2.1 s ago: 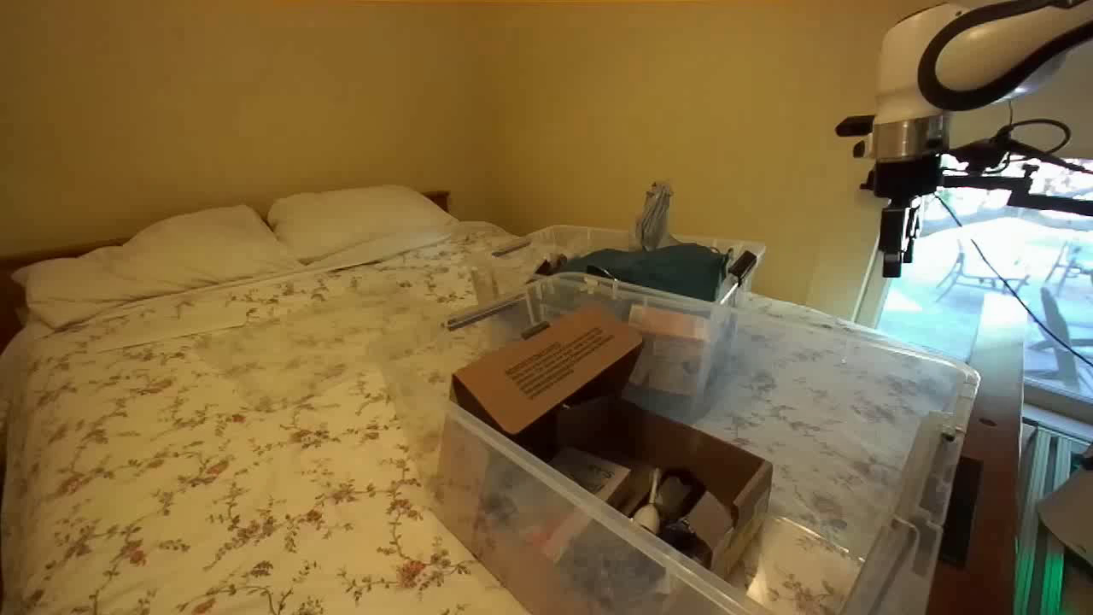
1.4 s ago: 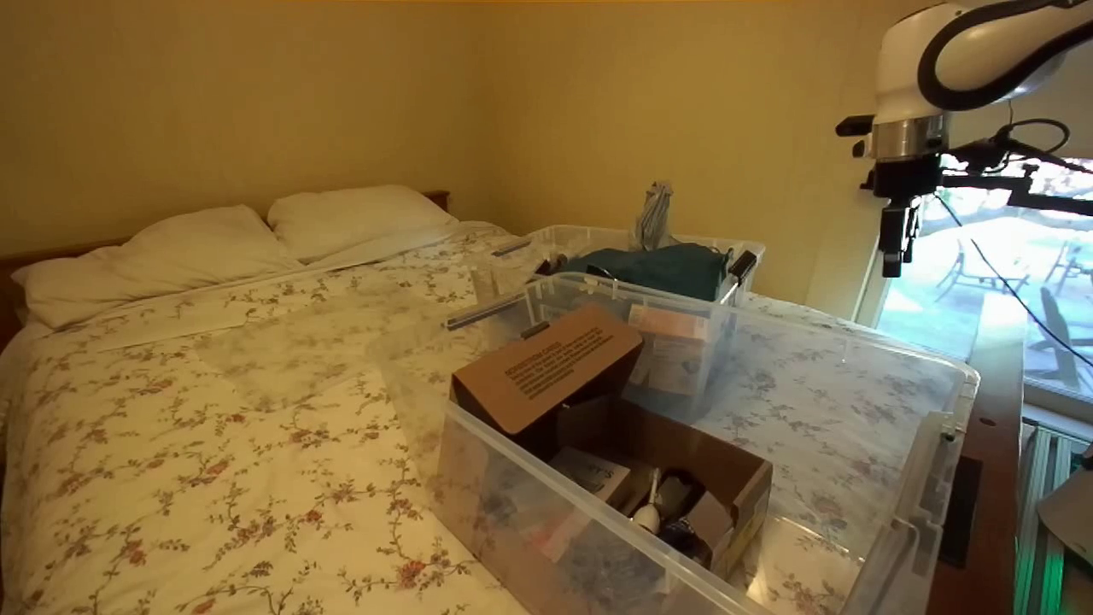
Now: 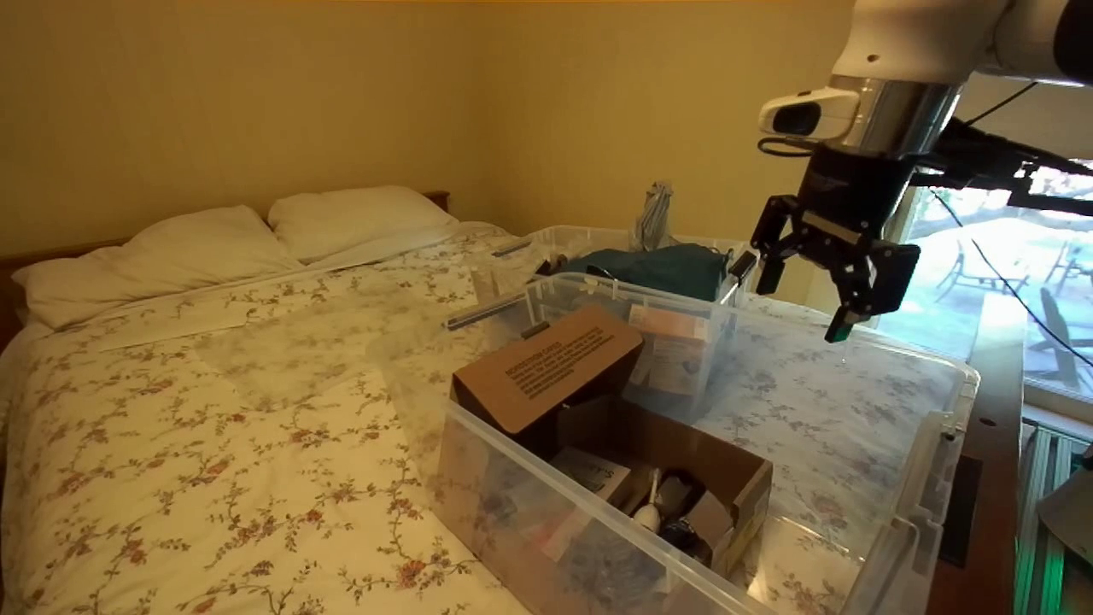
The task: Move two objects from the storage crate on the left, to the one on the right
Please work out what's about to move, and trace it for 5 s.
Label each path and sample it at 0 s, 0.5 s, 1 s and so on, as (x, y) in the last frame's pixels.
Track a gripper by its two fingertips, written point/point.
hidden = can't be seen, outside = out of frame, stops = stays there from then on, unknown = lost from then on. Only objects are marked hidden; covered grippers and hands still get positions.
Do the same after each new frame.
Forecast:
gripper: (767, 289)/(829, 332) (742, 304)/(806, 346) (663, 357)/(740, 410) (594, 446)/(672, 489) (554, 425)/(613, 475) (562, 423)/(603, 477) (557, 468)/(601, 529) (550, 445)/(583, 499) (533, 454)/(564, 506) (534, 469)/(551, 500) (570, 462)/(591, 491)

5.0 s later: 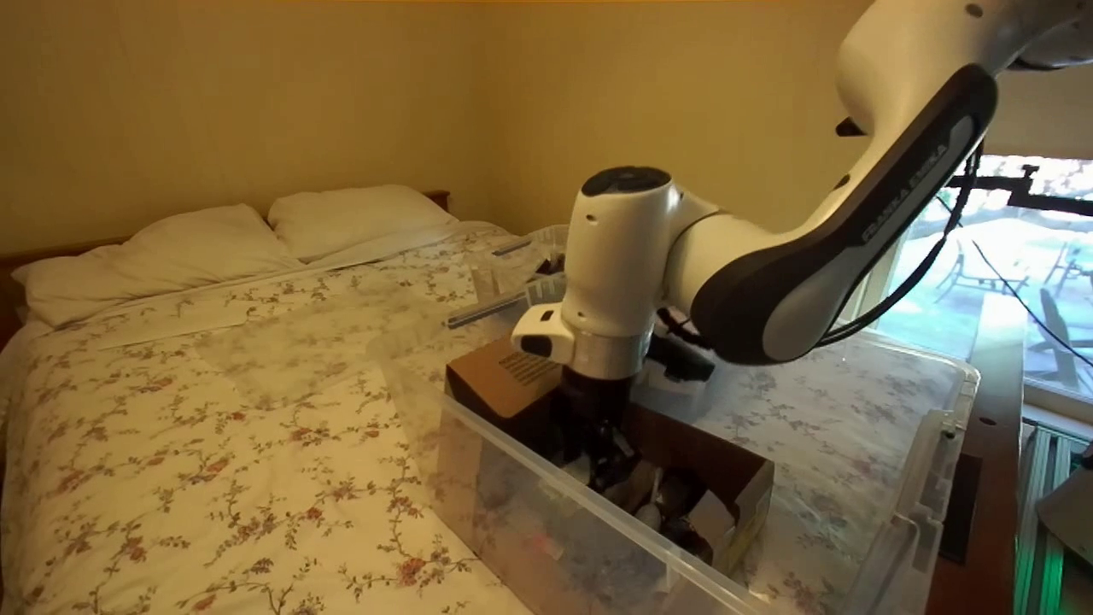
small yellow and green box: (565, 485) (631, 408) (638, 316) (628, 263) (613, 213) (620, 219) (615, 258) stops
gripper: (570, 462)/(591, 491) (641, 385)/(664, 413) (652, 271)/(665, 302) (638, 242)/(641, 269) (623, 199)/(614, 218) (639, 199)/(619, 222) (632, 185)/(605, 222) (675, 232)/(660, 271) (692, 306)/(699, 356) (685, 318)/(701, 371) (657, 411)/(696, 467)

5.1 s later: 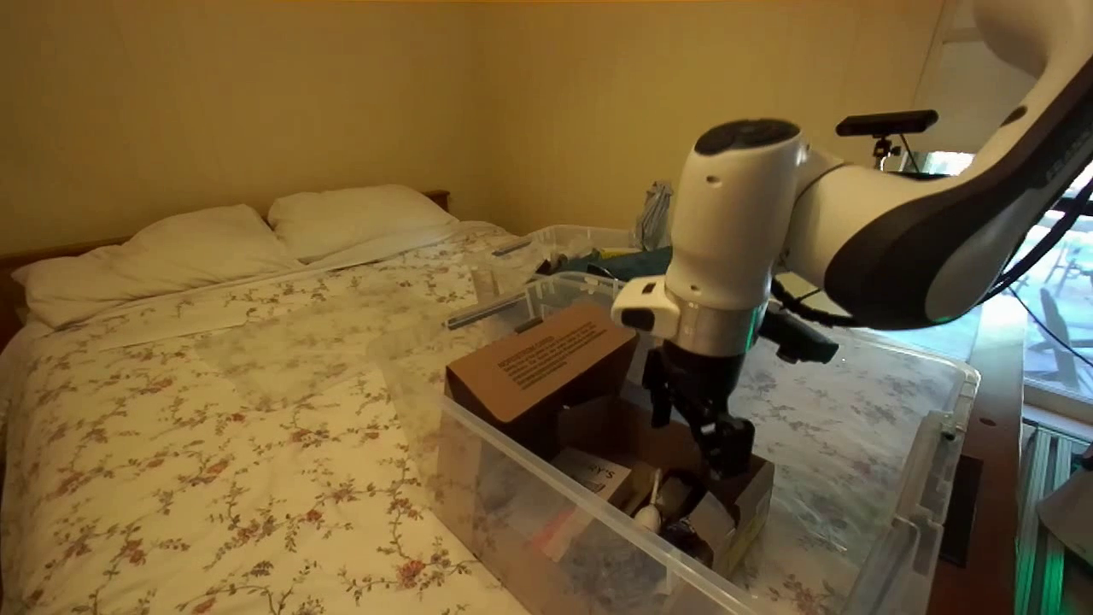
dark cylindrical bottle: (680, 543) (680, 543) (680, 543) (680, 543) (680, 543) (680, 543) (679, 543) (675, 541) (670, 528) (657, 439) (644, 350)
gripper: (659, 425)/(703, 480) (672, 470)/(723, 518) (672, 483)/(722, 529) (646, 451)/(683, 495) (684, 462)/(732, 499) (661, 460)/(705, 497) (669, 487)/(711, 523) (675, 505)/(711, 537) (673, 508)/(690, 525) (633, 432)/(650, 450) (660, 362)/(679, 381)

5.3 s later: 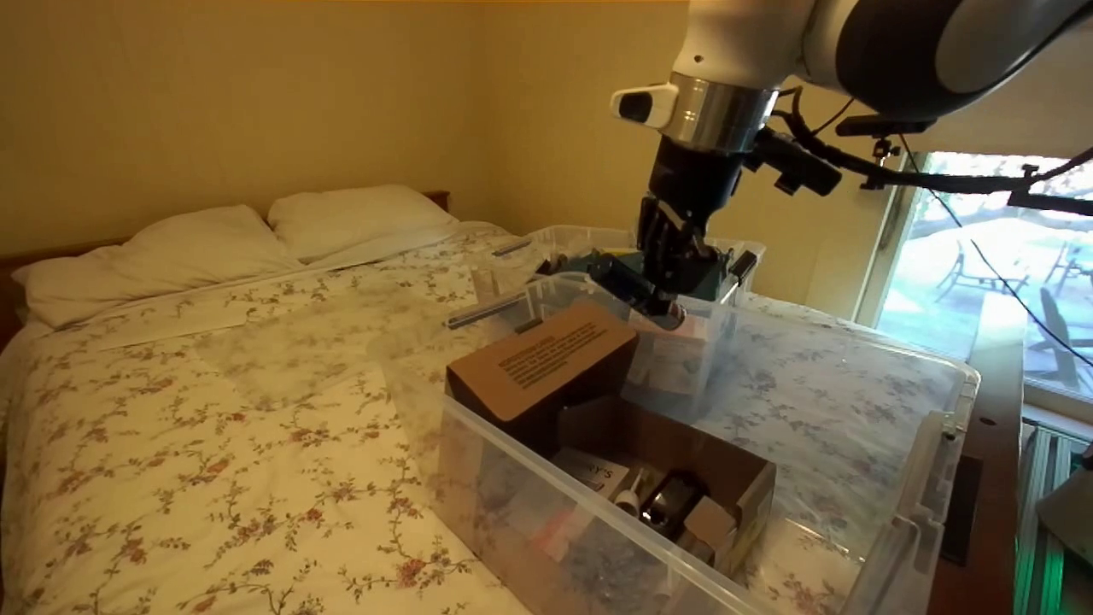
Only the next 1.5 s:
dark cylindrical bottle: (635, 290) (634, 224) hidden hidden
gripper: (644, 294)/(655, 312) (640, 223)/(637, 237) (672, 192)/(660, 211) (676, 198)/(657, 235)

